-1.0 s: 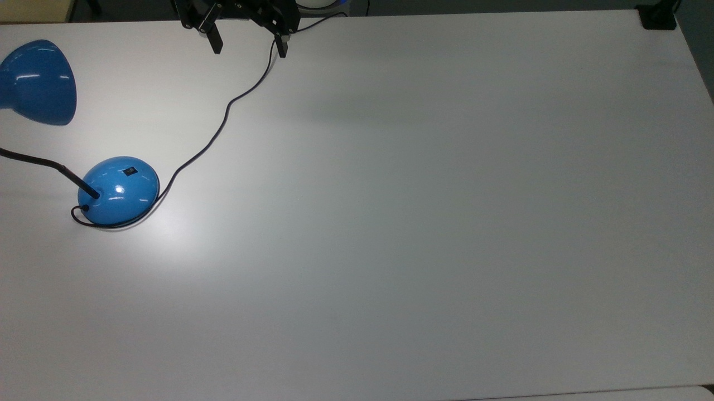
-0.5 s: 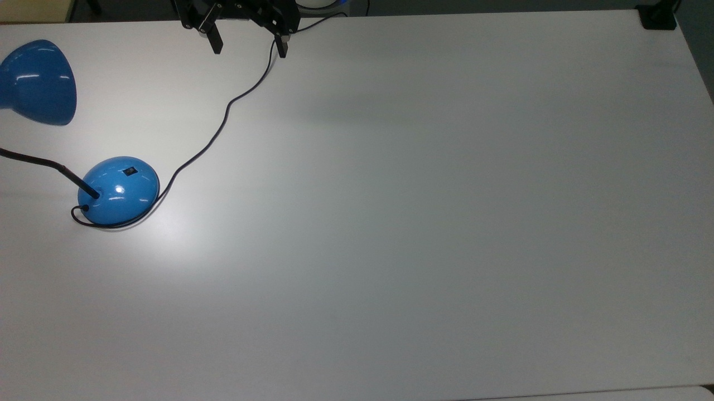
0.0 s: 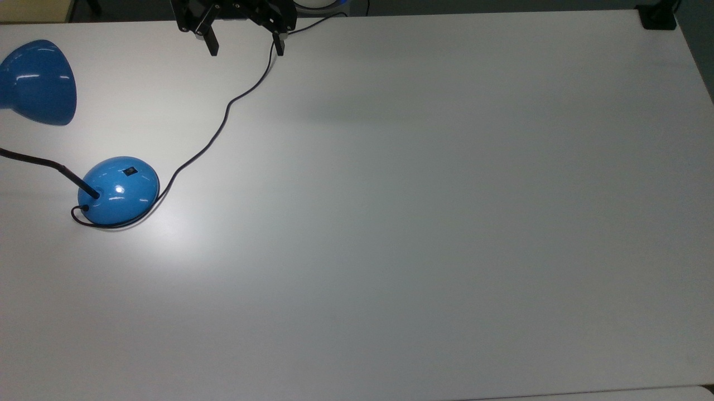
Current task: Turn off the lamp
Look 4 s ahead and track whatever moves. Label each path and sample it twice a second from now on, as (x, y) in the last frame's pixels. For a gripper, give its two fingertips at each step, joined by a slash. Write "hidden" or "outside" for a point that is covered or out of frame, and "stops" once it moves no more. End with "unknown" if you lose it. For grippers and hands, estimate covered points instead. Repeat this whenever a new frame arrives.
gripper: (216, 52)/(277, 51) (158, 64)/(217, 60) (134, 113)/(163, 115) (134, 160)/(135, 160) (134, 164)/(134, 164) (133, 168)/(133, 168) (132, 171)/(132, 171) (138, 165)/(139, 165) (159, 121)/(179, 120)

